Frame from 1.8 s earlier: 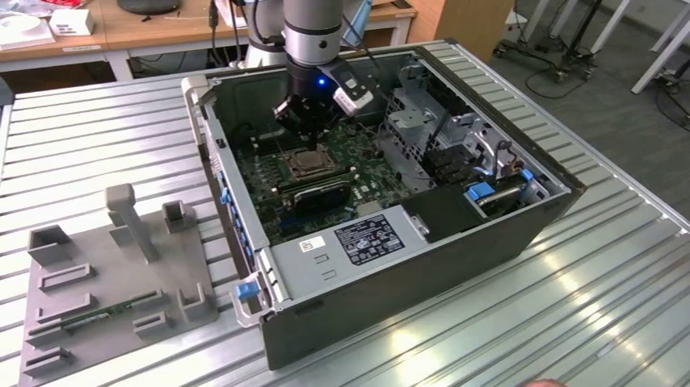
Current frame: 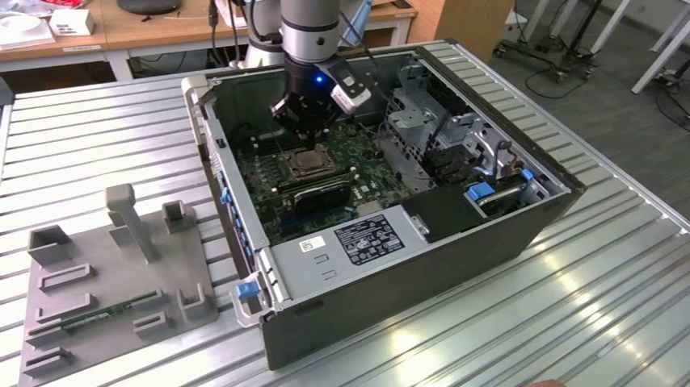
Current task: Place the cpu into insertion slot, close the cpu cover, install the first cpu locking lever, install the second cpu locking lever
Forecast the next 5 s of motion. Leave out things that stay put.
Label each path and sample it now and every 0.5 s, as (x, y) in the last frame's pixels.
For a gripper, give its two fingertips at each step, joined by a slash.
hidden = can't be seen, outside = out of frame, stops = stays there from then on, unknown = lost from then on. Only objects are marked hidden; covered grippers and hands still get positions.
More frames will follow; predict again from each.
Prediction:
gripper: (311, 148)/(310, 148) (311, 146)/(311, 147) (311, 144)/(311, 144) (311, 141)/(311, 141) (311, 141)/(311, 141) (307, 142)/(307, 142) (303, 143)/(302, 143) (298, 144)/(298, 144) (294, 145)/(294, 145) (291, 146)/(290, 146) (288, 147)/(287, 147)

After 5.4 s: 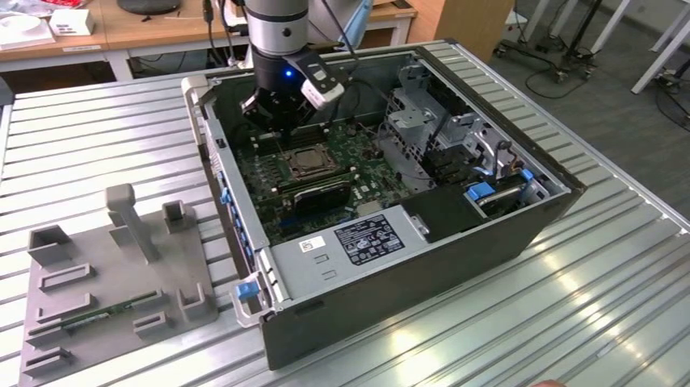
gripper: (287, 147)/(287, 147) (287, 147)/(287, 147) (287, 147)/(287, 147) (283, 148)/(283, 148) (278, 147)/(278, 147) (275, 146)/(274, 146) (273, 146)/(272, 147) (273, 146)/(272, 147) (272, 146)/(272, 146) (271, 143)/(271, 143) (270, 140)/(270, 140)

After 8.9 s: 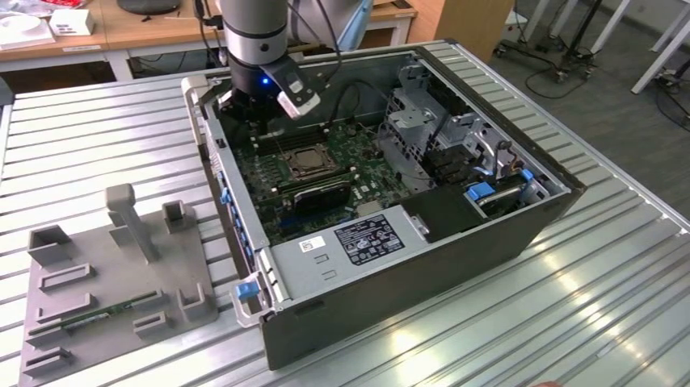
metal cpu locking lever: (280, 146) (281, 145) (282, 144) (283, 142) (284, 141) (288, 141) (292, 142) stops
gripper: (264, 134)/(264, 134) (265, 133)/(264, 133) (268, 132)/(267, 133) (273, 132)/(272, 132) (280, 130)/(279, 130) (286, 129)/(286, 129) (293, 128)/(293, 128) (298, 127)/(298, 127) stops

